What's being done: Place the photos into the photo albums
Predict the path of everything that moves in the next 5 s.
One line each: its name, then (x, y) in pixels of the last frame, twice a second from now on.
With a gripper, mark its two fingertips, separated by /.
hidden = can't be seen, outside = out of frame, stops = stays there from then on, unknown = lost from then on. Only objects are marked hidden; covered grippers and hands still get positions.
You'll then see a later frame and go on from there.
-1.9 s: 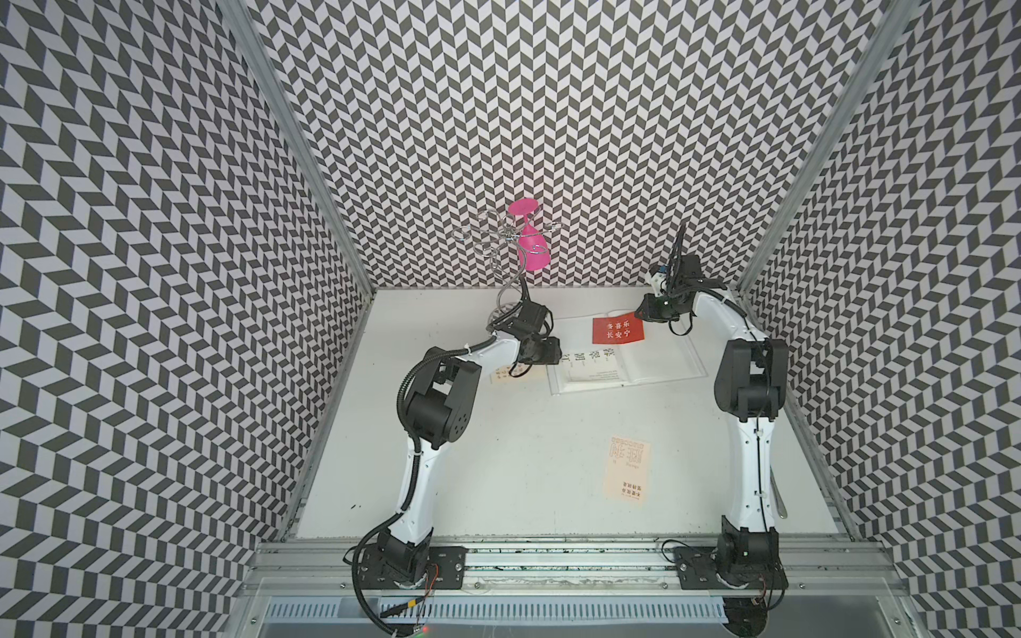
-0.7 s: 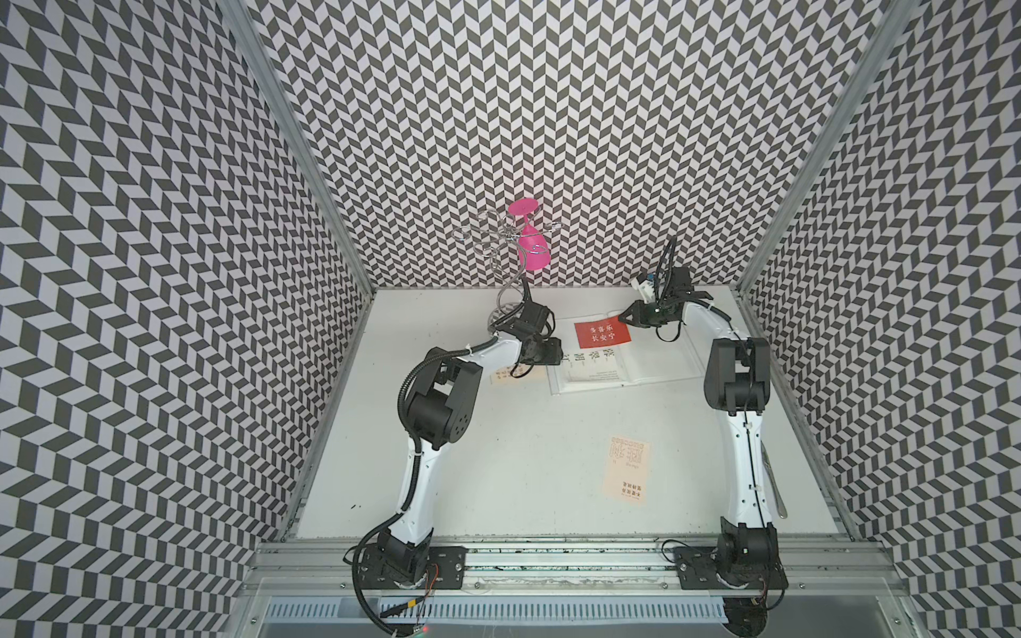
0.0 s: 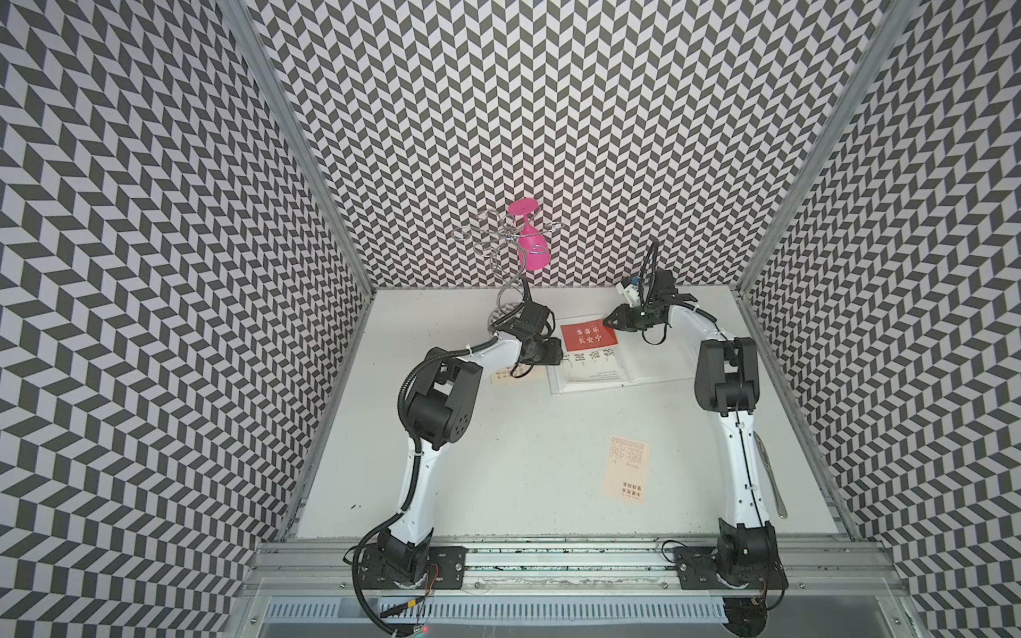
robot's left gripper: (547, 356)/(563, 356) (547, 356)/(563, 356) (546, 356)/(563, 356) (545, 356)/(562, 357) (552, 345)/(570, 347) (585, 346)/(602, 355) (604, 352)/(620, 363) (596, 351)/(613, 361) (589, 352)/(606, 362) stops
robot's right gripper: (603, 322)/(608, 323) (600, 324)/(605, 325) (597, 325)/(602, 327) (607, 309)/(615, 311) (634, 301)/(645, 303) (670, 322)/(688, 329) (673, 346)/(697, 354) (664, 359)/(687, 364) stops

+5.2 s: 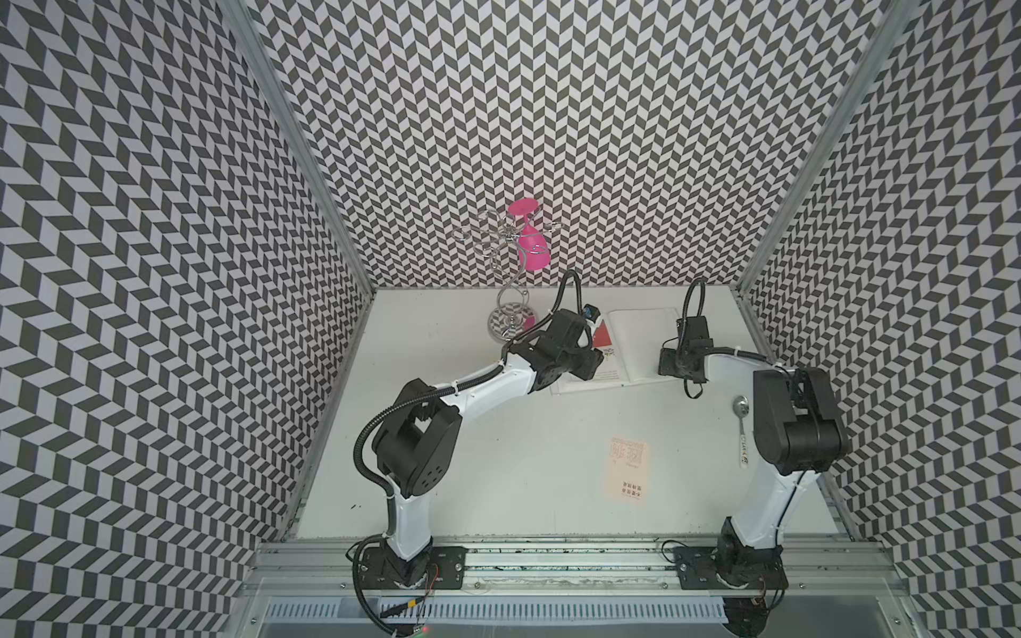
robot's left gripper: (584, 349)/(602, 358) (582, 348)/(600, 356) (580, 347)/(599, 356) (580, 348)/(599, 356) (580, 347)/(599, 355) (577, 345)/(595, 353) (563, 339)/(582, 344) (555, 330)/(575, 335) (575, 348)/(593, 357) (630, 472)/(636, 490) (616, 488)/(622, 502)
robot's right gripper: (663, 364)/(687, 367) (670, 365)/(677, 366) (671, 360)/(673, 361) (678, 356)/(679, 356) (681, 357)/(682, 358) (650, 355)/(652, 355) (607, 359)/(609, 359) (588, 366)/(603, 366) (609, 355)/(631, 355) (644, 425)/(663, 431) (635, 436)/(651, 442)

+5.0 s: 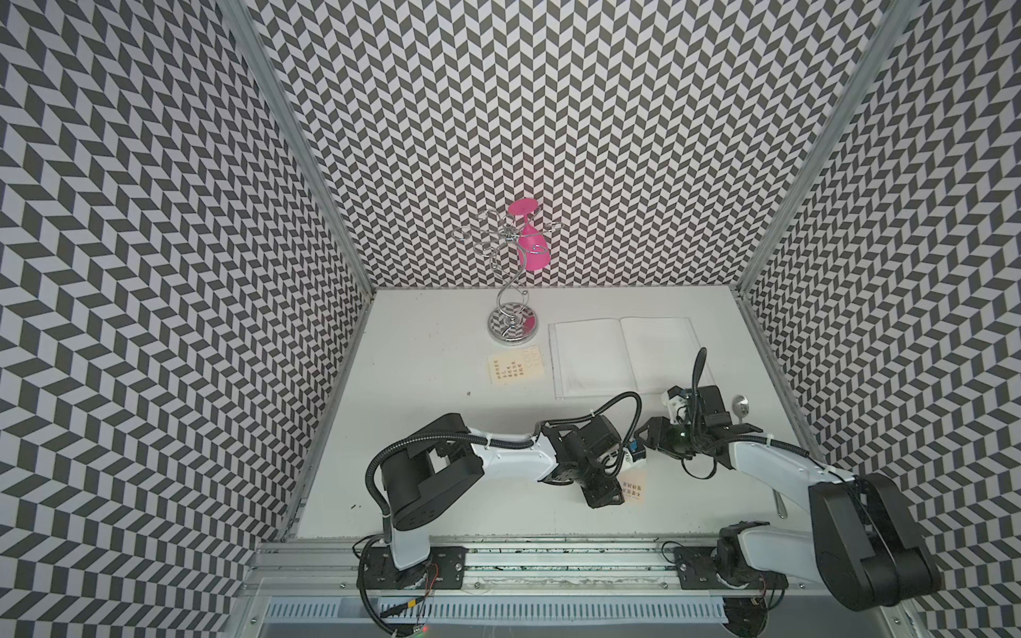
peach photo card: (627, 469) (627, 471) (619, 475) (615, 469) (611, 462) (603, 457) (594, 459) (589, 460) stops
robot's left gripper: (616, 488)/(622, 502) (603, 478)/(610, 490) (596, 467)/(604, 478) (600, 474)/(608, 487) (605, 496)/(613, 509) (587, 478)/(595, 490) (557, 462)/(567, 471) (564, 468)/(575, 477) (557, 464)/(568, 471) stops
robot's right gripper: (635, 436)/(651, 442) (634, 435)/(647, 441) (633, 444)/(640, 447) (634, 441)/(643, 445) (629, 439)/(637, 443) (623, 438)/(630, 442) (616, 420)/(623, 424) (622, 447)/(630, 451) (611, 456)/(618, 460) (608, 465)/(613, 468) (603, 463)/(605, 465)

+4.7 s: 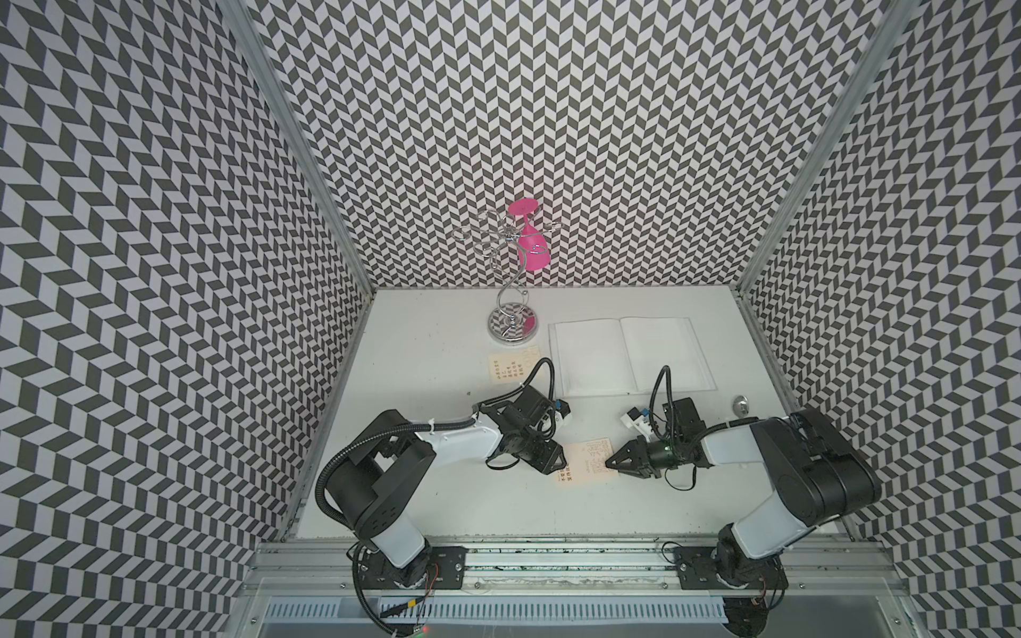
peach photo card: (585, 463) (585, 461) (586, 435) (597, 394) (641, 338) (659, 352) (662, 353) (665, 354) (664, 356) (659, 368) (655, 371)
robot's left gripper: (553, 458)/(563, 465) (553, 458)/(563, 465) (552, 455)/(563, 463) (570, 372)/(583, 381) (600, 352)/(612, 360) (594, 372)/(605, 378) (589, 370)/(601, 375) (585, 375)/(597, 379) stops
robot's right gripper: (606, 466)/(609, 469) (598, 463)/(601, 465) (594, 457)/(595, 458) (606, 388)/(607, 388) (650, 344)/(650, 344) (665, 359)/(666, 359) (670, 360)/(670, 360) (671, 360)/(672, 361) (670, 363)/(671, 363) (668, 373)/(669, 373) (658, 372)/(659, 373)

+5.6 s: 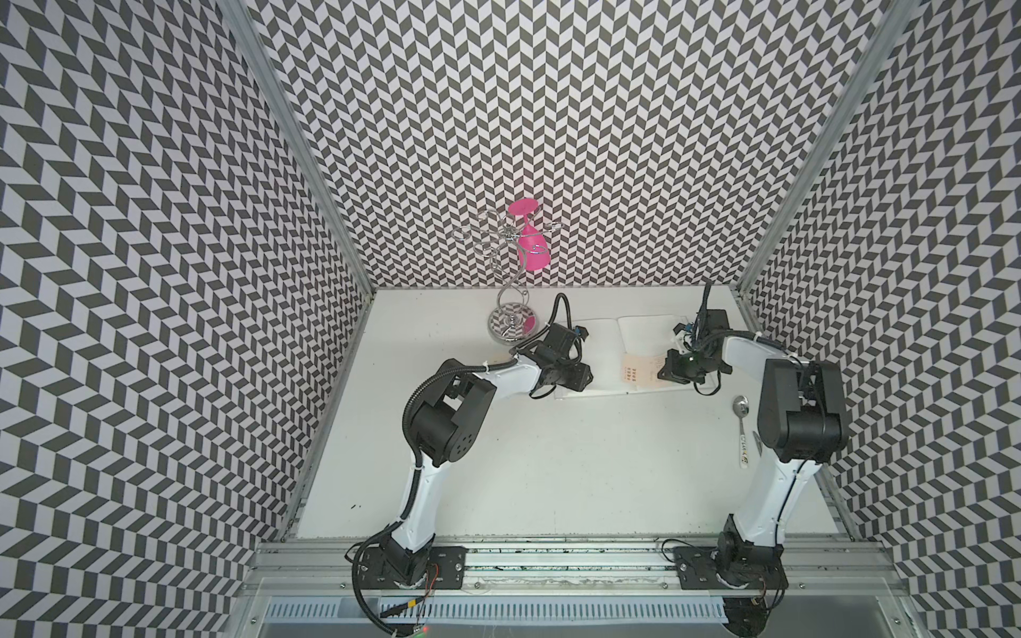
peach photo card: (651, 373) (651, 373) (640, 373) (635, 373) (630, 373) (624, 373) (619, 373) (613, 373) (608, 374) (602, 375) (599, 375)
robot's left gripper: (578, 376)/(589, 380) (577, 376)/(589, 380) (574, 374)/(586, 378) (564, 376)/(576, 379) stops
robot's right gripper: (659, 376)/(660, 377) (660, 376)/(661, 376) (647, 375)/(649, 376) (639, 364)/(654, 366) (646, 357)/(663, 359) (645, 369)/(659, 371) (633, 369)/(647, 370) (620, 369)/(633, 370) (613, 370)/(626, 371) stops

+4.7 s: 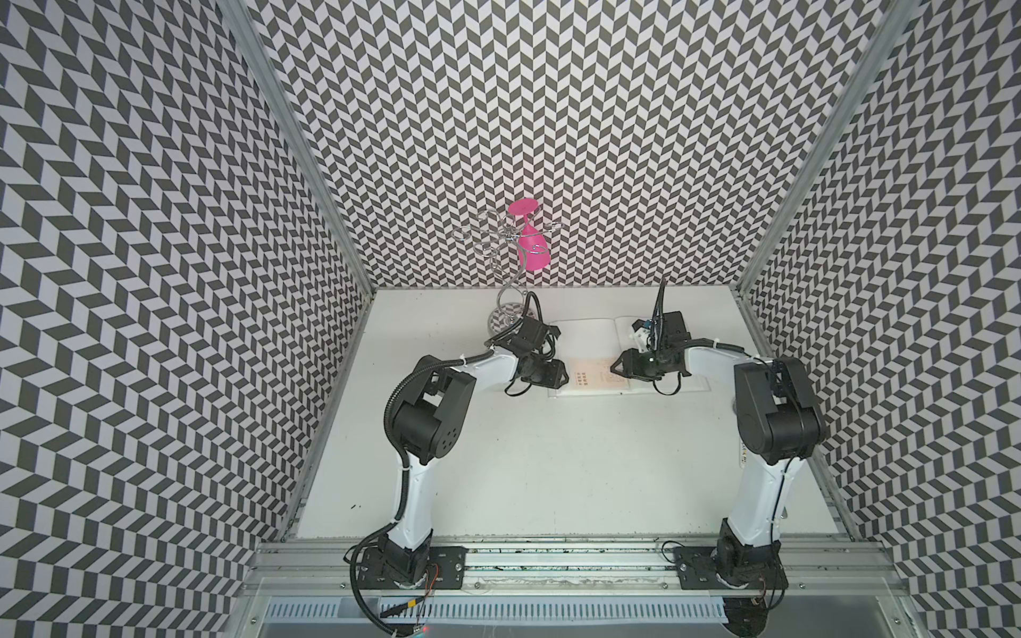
cream photo card: hidden hidden (515, 367) (515, 367) (515, 367) (515, 367) (515, 369) (516, 370) (517, 370) (517, 368) (546, 346)
robot's left gripper: (557, 378)/(569, 380) (554, 375)/(567, 377) (519, 338)/(532, 338) (502, 361)/(514, 358) (503, 371)/(515, 367) (502, 371)/(513, 367) (499, 370)/(510, 366) (500, 370)/(510, 366) (503, 371)/(512, 366) (503, 371)/(513, 366) (508, 356)/(520, 354)
robot's right gripper: (610, 370)/(622, 372) (613, 370)/(623, 374) (602, 343)/(616, 344) (533, 360)/(545, 359) (529, 359)/(542, 359) (529, 359)/(542, 359) (530, 359)/(543, 359) (529, 363)/(537, 364) (527, 368)/(530, 369) (528, 368)/(528, 368) (544, 342)/(545, 342)

